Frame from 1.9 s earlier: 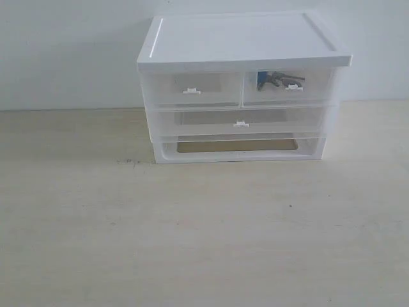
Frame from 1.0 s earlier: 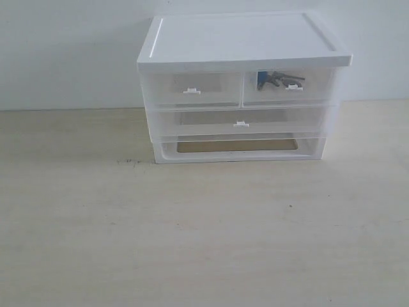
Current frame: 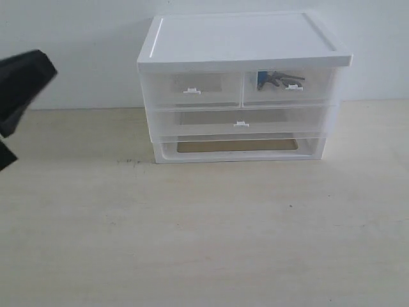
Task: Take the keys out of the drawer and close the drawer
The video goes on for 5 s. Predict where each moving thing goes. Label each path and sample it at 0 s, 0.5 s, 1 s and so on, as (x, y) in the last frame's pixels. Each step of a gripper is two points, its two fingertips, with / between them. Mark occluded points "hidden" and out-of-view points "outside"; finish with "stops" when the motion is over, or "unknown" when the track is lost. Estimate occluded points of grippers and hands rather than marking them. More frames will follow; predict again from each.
robot's left gripper: (50, 44)/(53, 45) (132, 106)/(133, 107) (178, 91)/(179, 92) stops
robot's right gripper: outside (339, 72)/(339, 72) (309, 90)/(311, 91) (282, 89)/(299, 97) (273, 93)/(290, 101) (281, 85)/(297, 93) (283, 84)/(299, 91) (293, 89)/(296, 90) (296, 96)/(298, 97) (307, 90)/(307, 90) (311, 57)/(337, 49)

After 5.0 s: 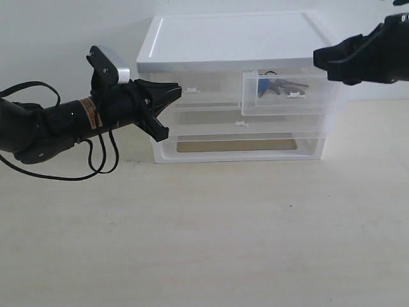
keys with blue fob: (281, 86) (281, 86) (281, 86) (281, 86) (281, 86) (284, 97) (288, 109) (291, 107) stops
small clear plastic drawer: (290, 88) (290, 88) (290, 88) (290, 88) (290, 88) (295, 99) (301, 111) (307, 108) stops
robot's right gripper: (311, 57)/(337, 49) outside (337, 26)/(364, 6) (302, 90)/(306, 65) (297, 106)/(300, 85) (307, 116)/(306, 106) (316, 131)/(315, 126) (320, 123)/(321, 101) (297, 70)/(310, 47) (277, 89)/(297, 77) (269, 113)/(295, 98)

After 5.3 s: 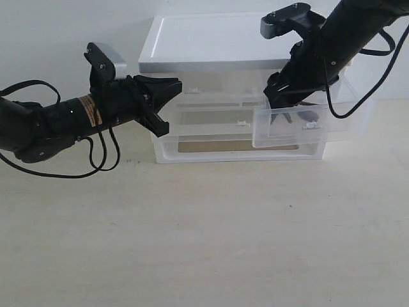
keys with blue fob: (294, 110) (293, 105) (291, 101) (291, 102) (292, 102) (296, 102) stops
robot's right gripper: (270, 116)/(297, 100) (287, 97)/(287, 97) (273, 90)/(292, 79) (269, 110)/(296, 97) (283, 101)/(290, 97) (308, 94)/(308, 93) (276, 107)/(307, 91) (275, 110)/(303, 93) (270, 105)/(295, 86) (269, 98)/(294, 77) (276, 110)/(302, 90)

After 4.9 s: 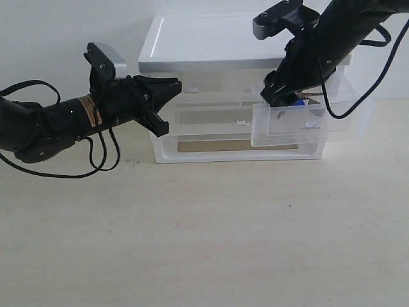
robot's right gripper: (271, 106)/(297, 86) (280, 110)/(307, 90) (296, 90)/(296, 90) (303, 25)/(303, 25) (344, 10)/(344, 10) (323, 93)/(337, 81) (297, 126)/(306, 90) (303, 127)/(311, 93) (302, 121)/(306, 109) (299, 121)/(303, 109) (291, 125)/(296, 113)

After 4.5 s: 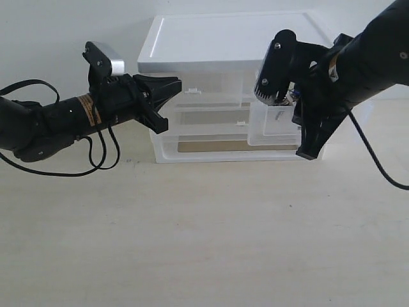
keys with blue fob: (295, 102) (293, 104) (294, 107) (302, 112) (308, 115) (310, 114) stops
small clear plastic drawer: (306, 109) (304, 112) (305, 114) (314, 118) (320, 121) (321, 121) stops
white plastic drawer cabinet: (242, 87) (241, 87) (244, 87) (251, 86) stops
robot's left gripper: (182, 83)/(184, 84) (183, 84)/(184, 85) (196, 84)/(198, 85) (203, 84)/(204, 85) stops
robot's right gripper: (298, 121)/(302, 109) (291, 124)/(296, 112) (294, 120)/(298, 110) (303, 128)/(307, 118) (317, 132)/(319, 122) (316, 134)/(326, 101) (305, 72)/(331, 41) (301, 51)/(336, 35) (288, 108)/(329, 89) (296, 115)/(316, 80) (303, 125)/(310, 86)

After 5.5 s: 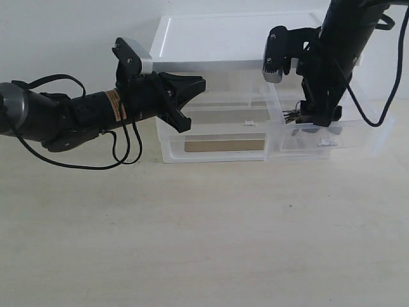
keys with blue fob: (312, 118) (309, 104) (313, 90) (314, 38) (245, 65) (223, 104) (231, 115) (240, 125) (249, 187) (250, 193) (250, 198)
robot's left gripper: (204, 85)/(205, 86) (204, 85)/(206, 86) (204, 85)/(205, 86) (203, 83)/(204, 84) outside outside outside outside outside stops
robot's right gripper: (309, 131)/(312, 93) (304, 104)/(304, 101) (309, 69)/(310, 64) (310, 5)/(312, 0) (239, 25)/(241, 21) (209, 82)/(211, 78) (232, 98)/(233, 94) (235, 95)/(236, 91) (231, 110)/(243, 84) (246, 69)/(246, 68) (280, 66)/(280, 66)

